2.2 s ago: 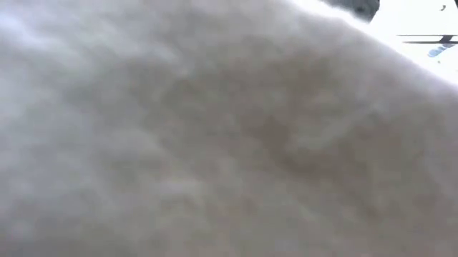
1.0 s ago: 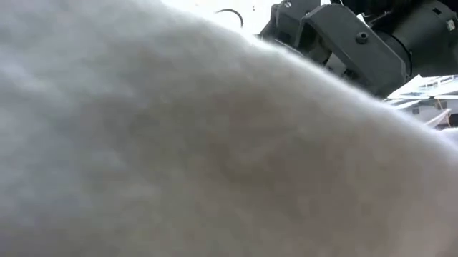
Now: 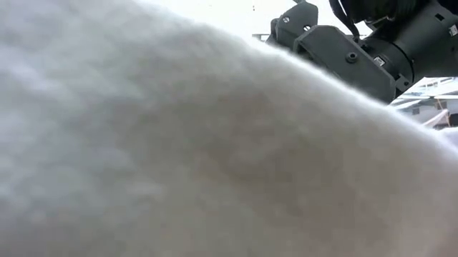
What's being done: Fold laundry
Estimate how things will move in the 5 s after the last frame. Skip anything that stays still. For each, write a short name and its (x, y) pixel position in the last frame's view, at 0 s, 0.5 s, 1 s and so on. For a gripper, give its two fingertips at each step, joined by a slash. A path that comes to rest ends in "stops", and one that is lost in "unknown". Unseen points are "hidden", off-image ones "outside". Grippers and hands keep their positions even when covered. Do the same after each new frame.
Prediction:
white cloth: (203, 146) (203, 146) (229, 128) stops
robot's left gripper: (170, 123)/(164, 126) (163, 139)/(159, 141) (183, 104)/(182, 104) (212, 66)/(212, 67) (208, 104)/(208, 105) (224, 130)/(219, 136) (212, 76)/(210, 88) (194, 101)/(180, 100) (203, 111)/(194, 113) (200, 113)/(190, 115) (195, 117)/(185, 120)
robot's right gripper: (236, 174)/(241, 176) (236, 173)/(241, 175) (268, 199)/(265, 201) (269, 200)/(266, 201) (261, 197)/(260, 198) (258, 194)/(258, 195) (264, 128)/(265, 133) (414, 113)/(411, 120) outside outside outside

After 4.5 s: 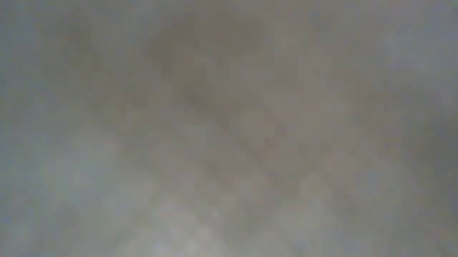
robot's left gripper: (200, 113)/(190, 115) (195, 117)/(185, 120) (181, 133)/(170, 135) (190, 125)/(181, 127) (185, 101)/(174, 101) (181, 101)/(169, 100) (176, 98)/(160, 96) (172, 96)/(151, 92) (184, 100)/(169, 95) (214, 99)/(208, 98) (203, 115)/(206, 115)
robot's right gripper: outside outside (371, 19)/(371, 20) outside outside outside outside outside (324, 77)/(323, 78) (301, 141)/(313, 140) (271, 137)/(285, 143)

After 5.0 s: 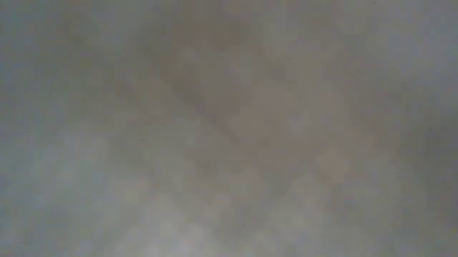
robot's left gripper: (203, 115)/(206, 115) (196, 121)/(200, 121) (195, 122)/(198, 123) (196, 122)/(198, 123) (199, 112)/(200, 111) (159, 144)/(163, 141) (152, 137)/(159, 136) (161, 134)/(168, 129) (187, 139)/(191, 131) (202, 89)/(202, 89) (166, 77)/(166, 77)
robot's right gripper: (271, 137)/(285, 143) (275, 153)/(289, 156) (276, 155)/(289, 157) (280, 159)/(281, 159) (259, 82)/(259, 82) (269, 95)/(269, 95) (280, 102)/(280, 102) (280, 100)/(280, 100) (285, 98)/(284, 98) (281, 96)/(281, 96) (302, 111)/(302, 111)

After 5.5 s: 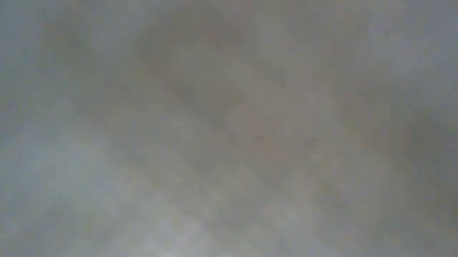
robot's left gripper: (145, 118)/(139, 115) (138, 57)/(103, 18) (180, 106)/(180, 89) (193, 109)/(190, 89) (179, 52)/(179, 51) (118, 93)/(81, 84) (167, 59)/(139, 49) (177, 117)/(147, 118) (169, 131)/(169, 131) (164, 17)/(163, 16) (159, 45)/(147, 38)
robot's right gripper: (323, 128)/(322, 128) (397, 105)/(386, 119) (315, 93)/(313, 97) (306, 97)/(303, 102) (302, 95)/(299, 99) (310, 90)/(305, 96) (319, 93)/(316, 98) (317, 89)/(314, 93) (317, 89)/(315, 94) (345, 127)/(340, 127) (358, 157)/(361, 165)

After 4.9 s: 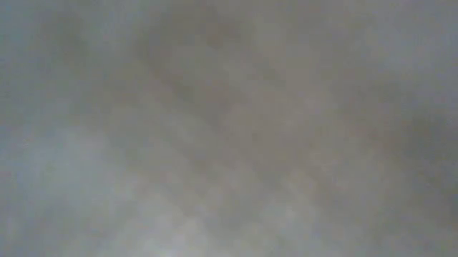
robot's left gripper: (164, 41)/(153, 33) (155, 50)/(143, 43) (158, 51)/(147, 45) (159, 51)/(149, 45) (159, 52)/(148, 47) (160, 54)/(149, 49) (161, 55)/(151, 50) (195, 80)/(188, 76) (200, 93)/(190, 90) (155, 107)/(134, 109) (156, 82)/(141, 80)
robot's right gripper: (359, 146)/(356, 154) (338, 141)/(344, 163) (350, 132)/(357, 152) (330, 140)/(338, 157) (326, 144)/(326, 145) (344, 109)/(343, 109) (433, 178)/(428, 176) (429, 156)/(408, 151) outside/(416, 122) (403, 93)/(383, 103) (351, 86)/(344, 91)

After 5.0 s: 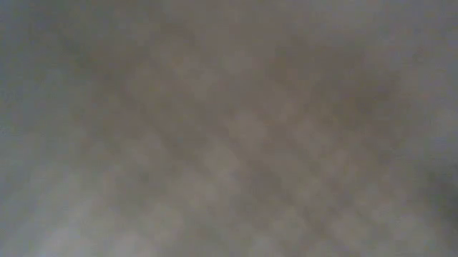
robot's left gripper: (156, 82)/(141, 80) (177, 104)/(165, 105) (177, 117)/(164, 120) (182, 114)/(161, 114) (173, 96)/(172, 96) (101, 55)/(101, 55) (96, 123)/(74, 122) (143, 80)/(114, 75) (168, 121)/(165, 118) (183, 137)/(179, 126) (184, 169)/(176, 163)
robot's right gripper: (351, 86)/(344, 91) (323, 57)/(320, 65) (297, 54)/(296, 63) (295, 45)/(294, 57) (295, 48)/(294, 60) (299, 45)/(297, 57) (306, 41)/(301, 59) (311, 83)/(306, 93) (312, 126)/(308, 135) (325, 142)/(323, 152) (335, 171)/(328, 169)

